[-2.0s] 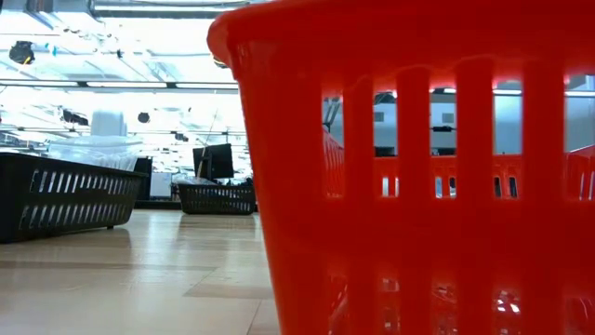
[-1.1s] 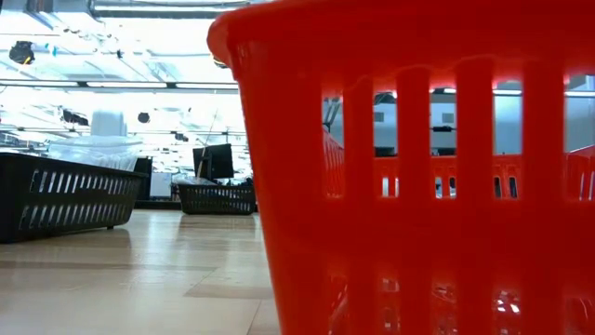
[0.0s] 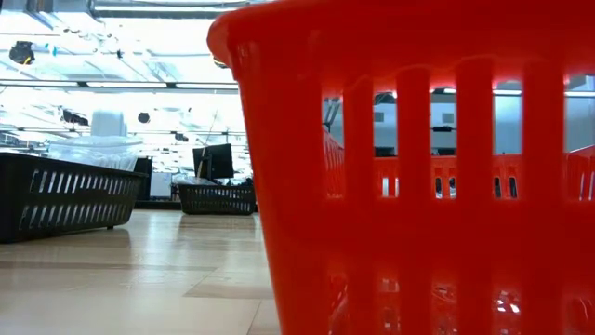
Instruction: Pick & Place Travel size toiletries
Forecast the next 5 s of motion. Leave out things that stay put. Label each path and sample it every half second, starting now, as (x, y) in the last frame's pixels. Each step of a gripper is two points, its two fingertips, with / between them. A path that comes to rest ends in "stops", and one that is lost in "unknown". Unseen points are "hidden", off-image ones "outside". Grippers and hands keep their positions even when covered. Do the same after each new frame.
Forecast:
left gripper: outside outside outside outside outside outside outside outside outside (315, 172)/(338, 168) (312, 189)/(335, 185)

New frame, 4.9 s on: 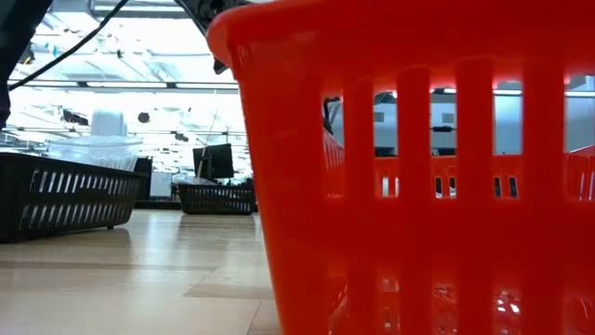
left gripper: (312, 188)/(335, 184) (312, 191)/(335, 187) (311, 195)/(333, 191) (309, 201)/(331, 198) (308, 205)/(329, 202) (307, 208)/(327, 205) (308, 211)/(325, 207) (310, 212)/(325, 208) (311, 214)/(324, 210) (303, 214)/(314, 210) (303, 216)/(314, 212)

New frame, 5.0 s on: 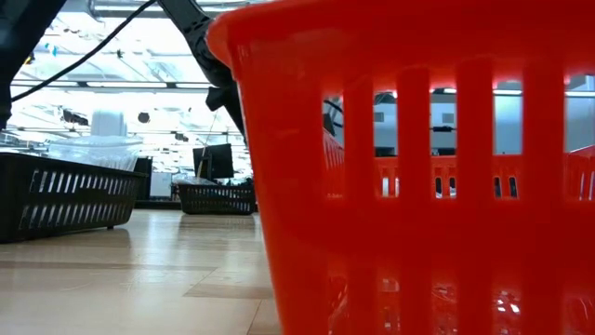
left gripper: (303, 216)/(314, 212) (314, 197)/(327, 192) (324, 177)/(341, 172) (334, 166)/(353, 161) (338, 188)/(359, 182) (351, 212)/(370, 207) (353, 212)/(364, 208) (333, 188)/(345, 185) (308, 184)/(319, 181) (302, 201)/(314, 198) (318, 212)/(331, 208)

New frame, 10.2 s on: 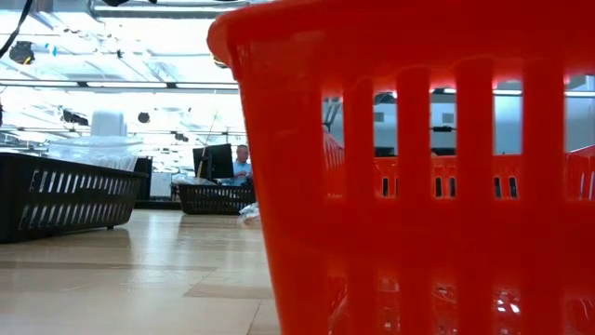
red plastic basket: (428, 177) (428, 177) (428, 177) (428, 177) (428, 177) (428, 177) (428, 177) (428, 177) (424, 177) (416, 177) (408, 177)
clear bag of toiletries: hidden hidden hidden hidden hidden hidden hidden (432, 64) (430, 109) (427, 201) (424, 293)

